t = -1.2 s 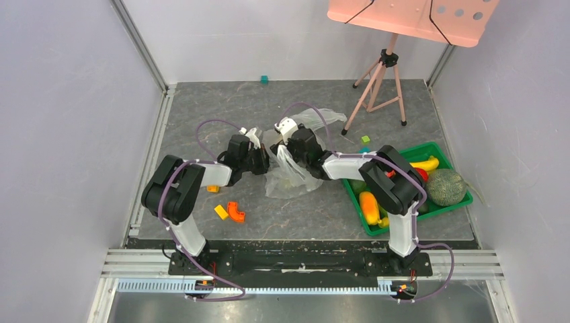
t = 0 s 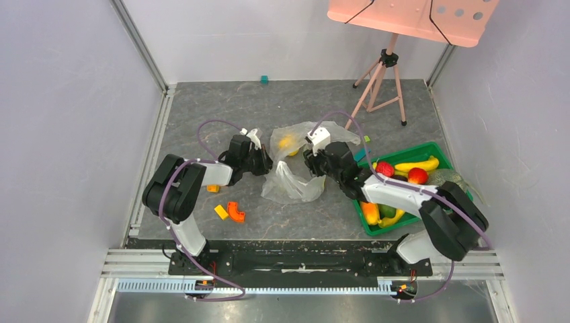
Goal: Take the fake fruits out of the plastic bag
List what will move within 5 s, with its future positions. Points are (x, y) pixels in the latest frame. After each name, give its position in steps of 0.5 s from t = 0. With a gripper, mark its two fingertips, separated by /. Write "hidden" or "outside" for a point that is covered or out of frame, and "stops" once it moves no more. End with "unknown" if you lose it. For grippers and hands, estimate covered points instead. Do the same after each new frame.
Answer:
clear plastic bag: (302, 161) (302, 162) (302, 162) (302, 161) (299, 156) (299, 158) (300, 162) (303, 166) (304, 166) (303, 170) (303, 174)
yellow fake fruit: (288, 145) (288, 145) (289, 143) (290, 142) (290, 138) (295, 142) (296, 146) (303, 157) (307, 161) (310, 165) (314, 169)
robot's left gripper: (279, 168)/(279, 168) (279, 169)/(279, 169) (265, 160)/(282, 157) (268, 138)/(284, 128) (275, 129)/(287, 121) (284, 131)/(284, 131) (289, 134)/(289, 134) (294, 144)/(294, 144) (295, 146)/(295, 146) (295, 147)/(295, 147) (289, 152)/(289, 152)
robot's right gripper: (306, 161)/(315, 154) (296, 165)/(309, 154) (295, 160)/(310, 149) (303, 161)/(318, 151) (302, 161)/(317, 151) (303, 159)/(320, 147) (299, 161)/(317, 148) (291, 157)/(308, 144) (291, 158)/(306, 147) (293, 168)/(307, 157) (300, 170)/(313, 160)

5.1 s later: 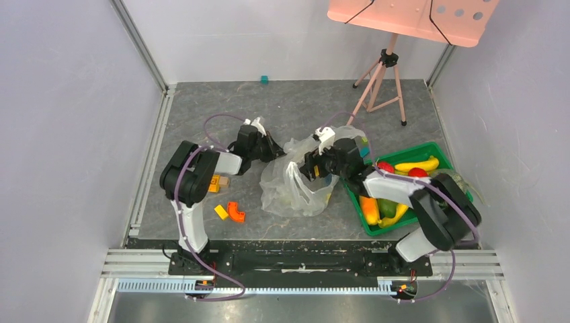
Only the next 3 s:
clear plastic bag: (303, 175) (287, 181) (285, 183) (286, 182) (290, 180) (277, 147) (264, 124)
yellow fake fruit: (315, 170) (322, 167) hidden hidden (399, 182) (401, 186) (402, 190)
robot's left gripper: (287, 152)/(287, 152) (266, 158)/(266, 158) (264, 159)/(264, 159) (264, 159)/(264, 159) (273, 150)/(273, 150) (274, 106)/(274, 106) (234, 117)/(257, 110)
robot's right gripper: (300, 169)/(314, 159) (314, 166)/(329, 157) (374, 162)/(394, 166) (390, 170)/(415, 177) (398, 159)/(426, 169) (402, 156)/(430, 167) (387, 157)/(415, 164)

